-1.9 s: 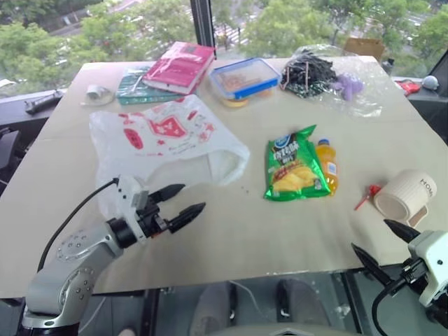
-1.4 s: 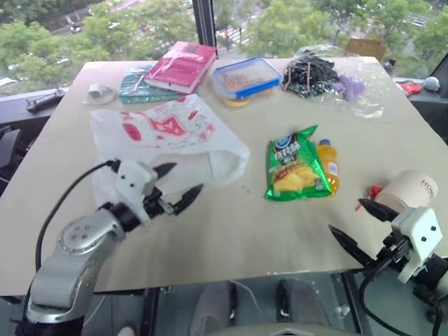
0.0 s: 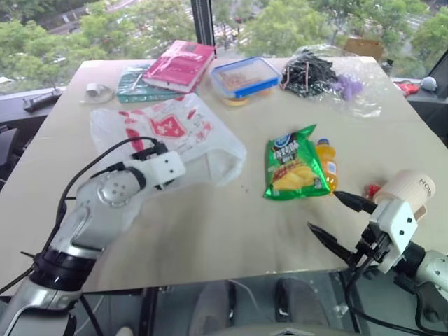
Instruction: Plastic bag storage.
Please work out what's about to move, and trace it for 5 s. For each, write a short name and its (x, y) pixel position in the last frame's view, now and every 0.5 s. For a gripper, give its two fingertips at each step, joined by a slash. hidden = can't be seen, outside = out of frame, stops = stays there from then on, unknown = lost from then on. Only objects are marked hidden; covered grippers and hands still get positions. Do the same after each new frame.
white plastic bag with red print: (167, 147) (169, 151) (173, 153) (176, 154) (180, 154) (180, 149) (178, 146) (188, 150) (198, 154) (203, 153) (208, 153)
green chip bag: (294, 167) (294, 167) (291, 162) (289, 157) (284, 148) (255, 169) (230, 187) (223, 163) (217, 139) hidden (218, 133)
orange drink bottle: (326, 167) (326, 167) (325, 168) (325, 168) (325, 168) (326, 168) (326, 167) (321, 166) (316, 164) stops
beige mug: (405, 197) (405, 197) (405, 197) (405, 197) (405, 197) (405, 197) (405, 197) (401, 193) (396, 190) stops
red lollipop: (369, 196) (369, 196) hidden hidden hidden hidden hidden hidden (360, 190) (360, 190) hidden
left gripper: (171, 158)/(178, 165) (189, 149)/(191, 150) (191, 137)/(193, 139) (193, 125)/(195, 127) (199, 113)/(199, 116) (194, 108)/(195, 111) (190, 102)/(191, 106) (215, 113)/(216, 116) (240, 123)/(241, 127) (249, 111)/(250, 114) (236, 107)/(236, 110)
right gripper: (307, 223)/(333, 192) (304, 211)/(332, 181) (301, 193)/(320, 173) (299, 175)/(309, 165) (293, 154)/(296, 151) (267, 172)/(269, 169) (244, 186)/(246, 183) (233, 163)/(235, 160) (223, 141)/(225, 137) (215, 138)/(221, 130) (217, 135)/(241, 122)

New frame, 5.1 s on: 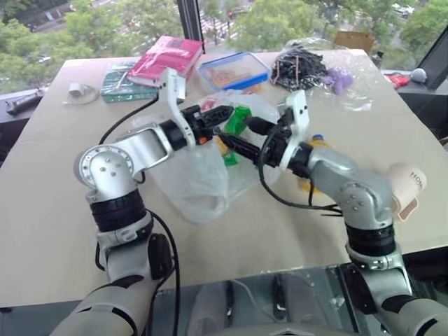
white plastic bag with red print: (209, 153) (213, 153) (216, 153) (216, 152) (212, 150) (203, 153) (202, 151) (205, 149) (210, 146) stops
orange drink bottle: (316, 164) (319, 165) (321, 166) (323, 158) (270, 161) (230, 146) (217, 138) (219, 138) (224, 140) stops
left gripper: (232, 107)/(233, 110) (237, 108)/(237, 111) (239, 111)/(240, 113) (238, 106)/(239, 109) (232, 105)/(232, 108) (234, 124)/(234, 127) (231, 122)/(232, 125) (227, 114)/(228, 116) (237, 112)/(238, 115) (232, 106)/(233, 108) (232, 107)/(233, 110)
right gripper: (218, 134)/(246, 120) (299, 140)/(330, 134) (303, 170)/(329, 158) (309, 169)/(335, 160) (259, 176)/(282, 162) (224, 154)/(239, 141) (214, 141)/(228, 128) (229, 134)/(247, 121) (291, 116)/(322, 107) (377, 161)/(414, 150) (415, 202)/(439, 195)

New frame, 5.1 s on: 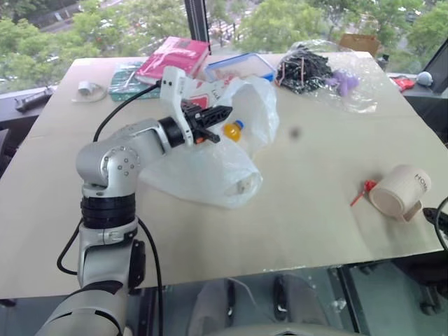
white plastic bag with red print: (210, 144) (208, 144) (206, 145) (202, 145) (197, 146) (199, 145) (204, 146) (206, 145) (203, 146) (198, 147) (195, 146)
orange drink bottle: (223, 139) (221, 139) (219, 140) (217, 139) (214, 139) (214, 139) (219, 140) (221, 139) (218, 140) (214, 140) (212, 139)
beige mug: (400, 192) (387, 183) (371, 171) hidden hidden hidden hidden hidden hidden hidden hidden
red lollipop: (364, 191) (358, 190) (351, 189) (345, 185) (343, 182) (343, 182) (343, 182) (350, 186) (314, 165) (260, 134) hidden
left gripper: (232, 107)/(232, 110) (229, 107)/(230, 110) (226, 106)/(227, 109) (226, 105)/(226, 107) (223, 102)/(223, 104) (217, 103)/(218, 106) (225, 110)/(226, 113) (226, 109)/(227, 112) (226, 108)/(226, 111) (222, 107)/(223, 110) (217, 105)/(217, 108)
right gripper: (423, 210)/(445, 204) (405, 194)/(417, 190) (392, 176)/(395, 173) (301, 151)/(303, 146) (211, 138)/(212, 132) (208, 142)/(221, 123) (283, 129)/(313, 119) (331, 169)/(347, 162) (311, 166)/(315, 162) (246, 136)/(255, 129) (224, 133)/(245, 115)

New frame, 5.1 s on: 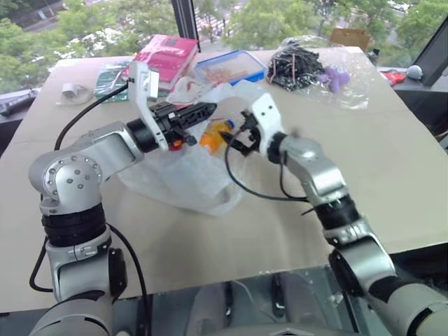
white plastic bag with red print: (195, 146) (195, 145) (197, 144) (198, 143) (199, 141) (200, 139) (200, 136) (202, 123) (231, 89) (284, 87) (289, 131)
green chip bag: hidden hidden hidden hidden hidden hidden hidden hidden (236, 98) (290, 85) hidden
left gripper: (216, 104)/(216, 107) (217, 106)/(218, 108) (219, 105)/(219, 108) (215, 116)/(216, 120) (217, 155)/(220, 162) (233, 183)/(240, 191) (245, 180)/(249, 185) (237, 141)/(239, 144) (193, 36)/(195, 40) (215, 64)/(216, 68) (209, 149)/(210, 152)
right gripper: (219, 132)/(243, 113) (245, 121)/(262, 105) (265, 104)/(274, 96) (281, 90)/(284, 86) (285, 84)/(288, 80) (286, 86)/(289, 82) (286, 88)/(289, 84) (291, 76)/(294, 73) (326, 32)/(329, 28) (357, 53)/(362, 49) (330, 181)/(338, 176)

